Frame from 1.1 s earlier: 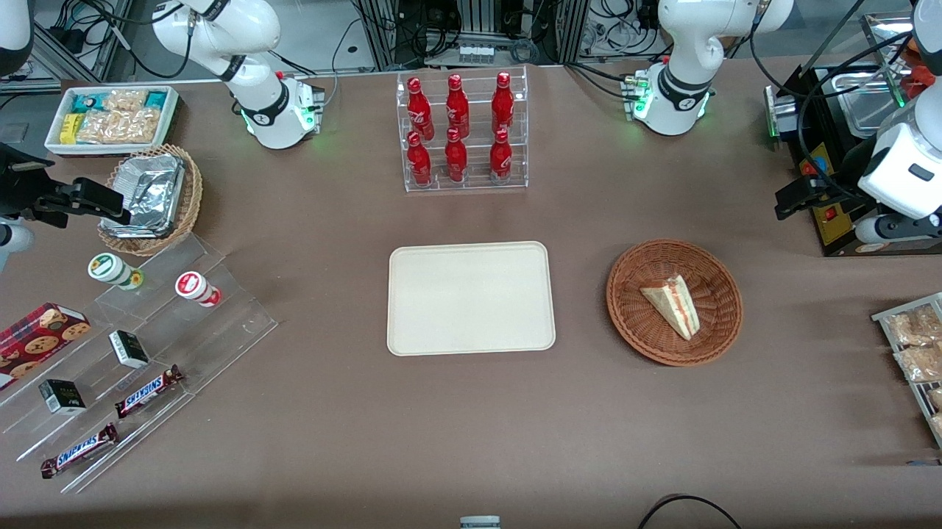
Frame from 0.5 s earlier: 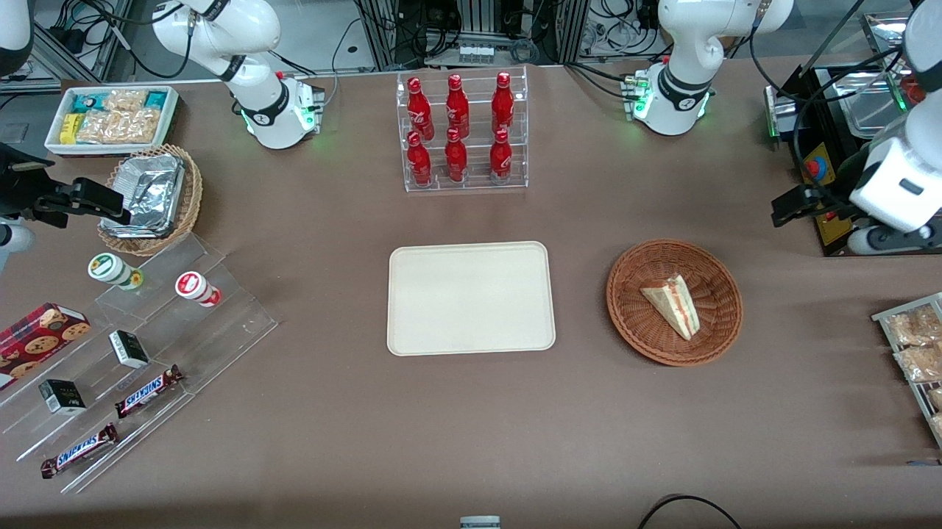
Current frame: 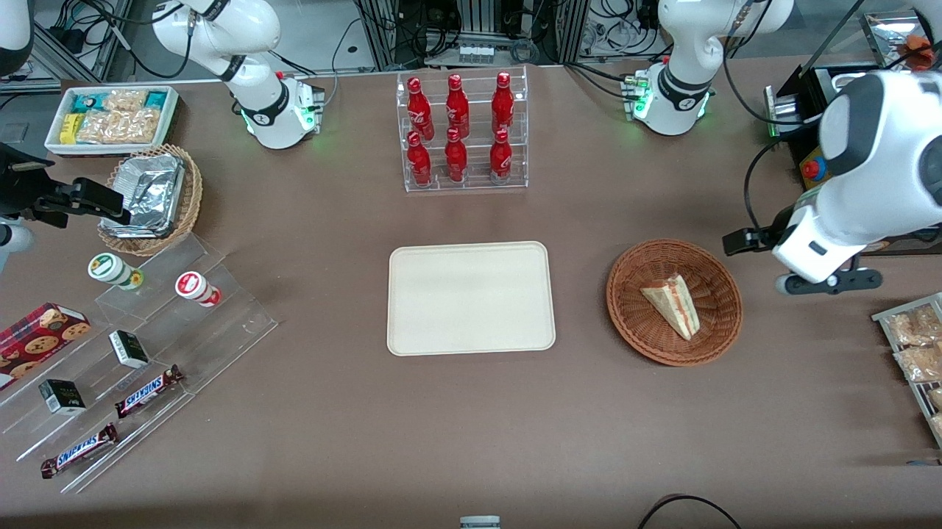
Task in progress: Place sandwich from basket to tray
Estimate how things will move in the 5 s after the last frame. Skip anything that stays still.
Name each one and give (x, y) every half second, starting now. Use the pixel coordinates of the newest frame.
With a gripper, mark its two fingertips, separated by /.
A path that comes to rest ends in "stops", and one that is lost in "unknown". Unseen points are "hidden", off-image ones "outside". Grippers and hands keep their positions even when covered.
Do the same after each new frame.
wrapped triangular sandwich: (673, 306) (673, 306) (673, 306) (673, 306) (673, 306) (673, 306) (662, 307) (630, 312) (556, 309) (502, 301) (478, 296)
gripper: (729, 251)/(781, 246) (692, 282)/(736, 268) (671, 304)/(706, 280) (668, 299)/(696, 273) (665, 306)/(689, 278) (662, 303)/(681, 281) (668, 296)/(676, 287) (624, 296)/(631, 291) (549, 293)/(556, 291) (495, 281)/(502, 279) (473, 280)/(480, 277)

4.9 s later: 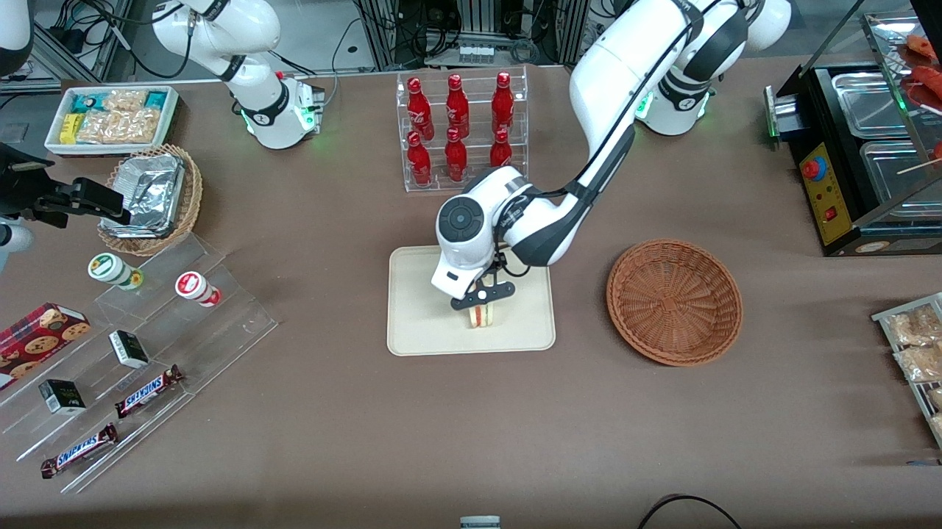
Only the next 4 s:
gripper: (474, 279)/(481, 277) (467, 279)/(477, 275) (448, 286)/(485, 274) (489, 309)/(534, 299) (565, 306)/(614, 302) (657, 289)/(711, 294) (719, 261)/(776, 270) (780, 223)/(842, 234) (794, 209)/(859, 219)

